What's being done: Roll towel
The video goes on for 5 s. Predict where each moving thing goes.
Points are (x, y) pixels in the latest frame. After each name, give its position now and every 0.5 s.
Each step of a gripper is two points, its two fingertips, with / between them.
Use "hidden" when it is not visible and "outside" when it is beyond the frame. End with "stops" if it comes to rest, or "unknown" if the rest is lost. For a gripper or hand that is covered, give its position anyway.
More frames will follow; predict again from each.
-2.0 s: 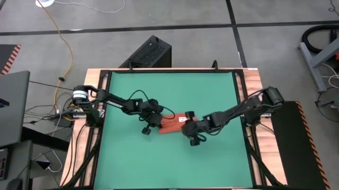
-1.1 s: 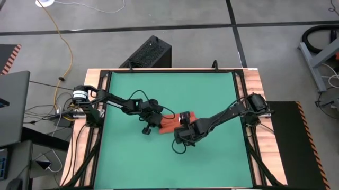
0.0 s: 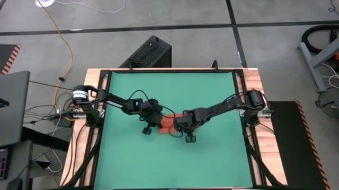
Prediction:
robot's left gripper: (162, 127)/(162, 127) (161, 127)/(161, 127) (161, 127)/(161, 127) (159, 130)/(159, 130) (168, 128)/(168, 128) (172, 124)/(172, 124) (172, 123)/(172, 123) (170, 119)/(170, 119) stops
robot's right gripper: (186, 129)/(186, 128) (188, 125)/(188, 125) (190, 123)/(190, 123) (190, 125)/(190, 125) (190, 123)/(190, 123) (190, 124)/(190, 124) (189, 123)/(189, 123) (189, 123)/(189, 122) (189, 114)/(190, 112) (186, 103)/(186, 100) (188, 110)/(188, 108)

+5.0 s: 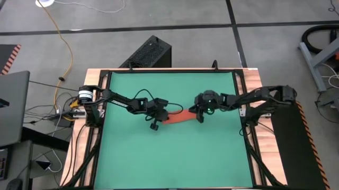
robot's left gripper: (168, 118)/(168, 118) (167, 117)/(167, 117) (166, 115)/(166, 115) (170, 119)/(170, 119) (170, 114)/(170, 114) (168, 113)/(168, 113) (168, 114)/(168, 114) (168, 115)/(168, 115) (169, 119)/(169, 119) (170, 118)/(170, 118) (165, 107)/(165, 107)
robot's right gripper: (188, 110)/(188, 108) (190, 116)/(191, 114) (190, 117)/(191, 115) (190, 116)/(191, 114) (190, 117)/(191, 115) (189, 114)/(190, 112) (187, 116)/(188, 114) (188, 118)/(189, 116) (188, 119)/(189, 117) (187, 119)/(188, 117) (193, 113)/(194, 111)

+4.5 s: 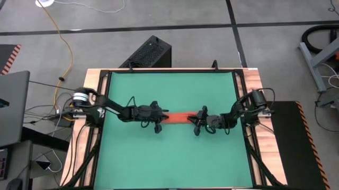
robot's left gripper: (170, 118)/(170, 118) (165, 107)/(165, 107) (142, 99)/(142, 99) (135, 100)/(135, 100) (136, 108)/(136, 108) (132, 106)/(132, 106) (131, 103)/(131, 103) (133, 106)/(133, 106) stops
robot's right gripper: (187, 119)/(188, 117) (193, 113)/(194, 111) (213, 105)/(214, 103) (215, 110)/(215, 107) (213, 117)/(213, 114) stops

